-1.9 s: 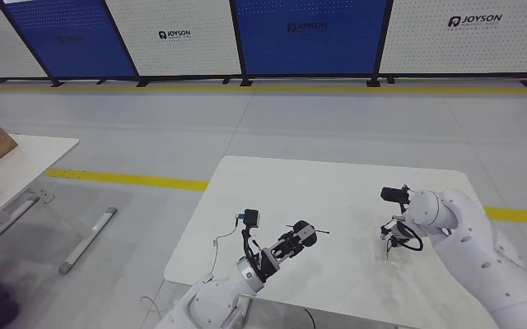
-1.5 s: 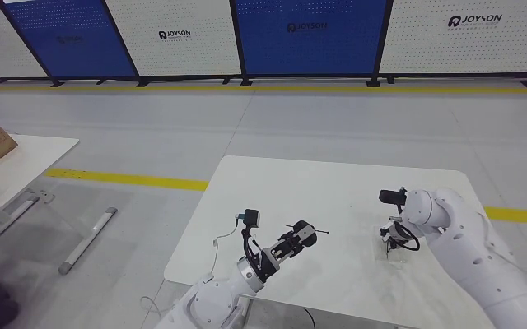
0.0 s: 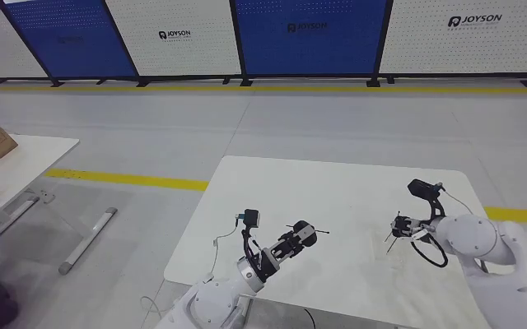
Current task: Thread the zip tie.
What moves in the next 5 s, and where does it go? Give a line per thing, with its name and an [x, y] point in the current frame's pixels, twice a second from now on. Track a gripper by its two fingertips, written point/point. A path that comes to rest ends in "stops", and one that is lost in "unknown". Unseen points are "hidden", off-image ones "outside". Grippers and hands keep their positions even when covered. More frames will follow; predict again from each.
black zip tie: [308, 229] [307, 229] [303, 215] [300, 206] [300, 206] [300, 206] [301, 207] [309, 211] [315, 212] stops
black zip tie: [393, 227] [390, 217] [390, 213] [390, 213] [390, 213] [388, 212] [380, 208] [376, 209] [371, 207] [359, 208] [352, 208]
robot's left gripper: [314, 225]/[314, 225] [314, 225]/[314, 225] [305, 202]/[305, 202] [305, 202]/[305, 202] [305, 202]/[305, 202] [305, 202]/[305, 202] [305, 202]/[305, 202] [317, 209]/[317, 209] stops
robot's right gripper: [390, 225]/[391, 226] [386, 210]/[386, 210] [386, 210]/[386, 210] [386, 210]/[386, 210] [386, 210]/[386, 210] [386, 210]/[386, 211] [373, 207]/[374, 207] [370, 206]/[370, 206] [370, 203]/[371, 204] [358, 204]/[359, 204] [347, 203]/[348, 203]

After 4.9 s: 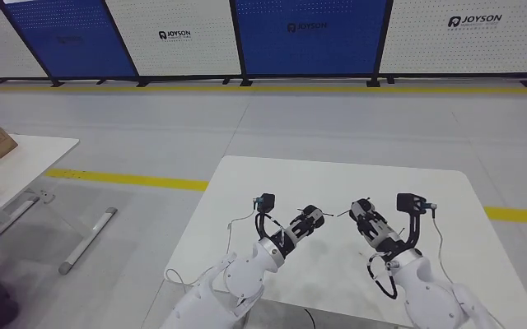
black zip tie: [353, 208] [349, 208] [351, 206] [351, 206] [351, 207] [350, 207] [349, 208] [348, 209] [347, 209] [344, 210] [342, 211]
robot's right gripper: [351, 203]/[351, 203] [348, 203]/[348, 203] [348, 203]/[348, 203] [349, 202]/[349, 203] [351, 202]/[351, 202] [349, 203]/[349, 203] [350, 202]/[350, 202] [345, 204]/[345, 204] [349, 204]/[350, 204] [339, 206]/[339, 206] [335, 203]/[350, 208]

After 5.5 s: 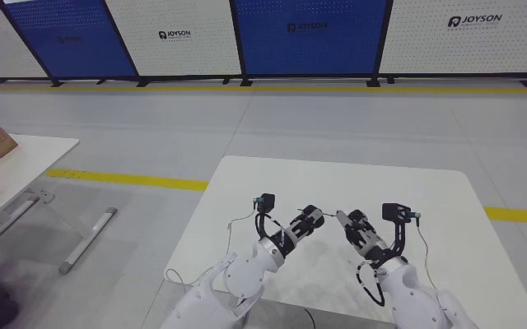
robot's right gripper: [335, 212]/[349, 215] [344, 214]/[344, 214] [339, 215]/[340, 215] [340, 214]/[340, 214] [339, 213]/[339, 213] [336, 214]/[336, 214] [335, 214]/[338, 214] [336, 213]/[345, 215] [339, 216]/[340, 216] [340, 217]/[340, 217] [344, 215]/[345, 215]

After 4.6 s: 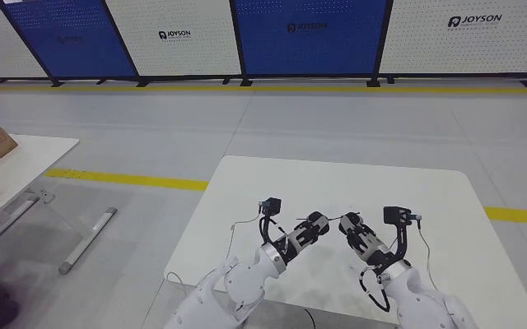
black zip tie: [316, 219] [316, 217] [317, 217] [310, 209] [313, 211] [316, 213] [319, 215] [319, 216] [319, 219] stops
black zip tie: [344, 216] [348, 214] [347, 213] [342, 202] [346, 204] [349, 207] [353, 210] [352, 211] [353, 216] [354, 220] [347, 221]
robot's left gripper: [327, 216]/[328, 216] [317, 213]/[324, 210] [323, 213]/[323, 213] [315, 204]/[315, 204] [315, 204]/[316, 203] [317, 204]/[317, 204] [324, 210]/[324, 210] [324, 212]/[324, 212] [325, 215]/[326, 215] [328, 216]/[329, 216] [330, 214]/[331, 213]
robot's right gripper: [340, 217]/[340, 217] [344, 214]/[345, 214] [343, 214]/[343, 214] [333, 218]/[358, 222] [330, 222]/[366, 226] [328, 224]/[364, 226] [329, 221]/[346, 222] [330, 219]/[344, 219] [329, 219]/[337, 219] [333, 222]/[333, 222] [331, 225]/[331, 225]

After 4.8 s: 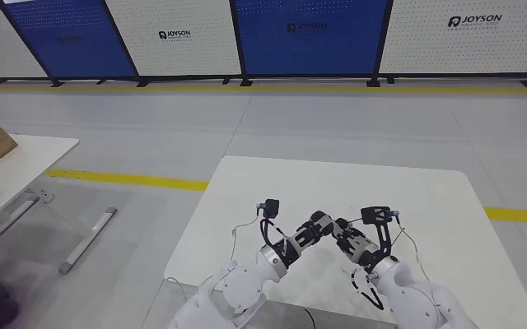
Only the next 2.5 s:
black zip tie: [323, 220] [323, 217] [321, 211] [318, 204] stops
black zip tie: [352, 220] [339, 222] [329, 217] [325, 211] stops
robot's left gripper: [331, 215]/[331, 215] [332, 213]/[332, 212] [324, 206]/[324, 206] [312, 200]/[312, 200] stops
robot's right gripper: [331, 224]/[331, 224] [331, 227]/[331, 227] [330, 228]/[331, 228] [333, 220]/[357, 225] [338, 219]/[363, 224] [348, 209]/[368, 219]

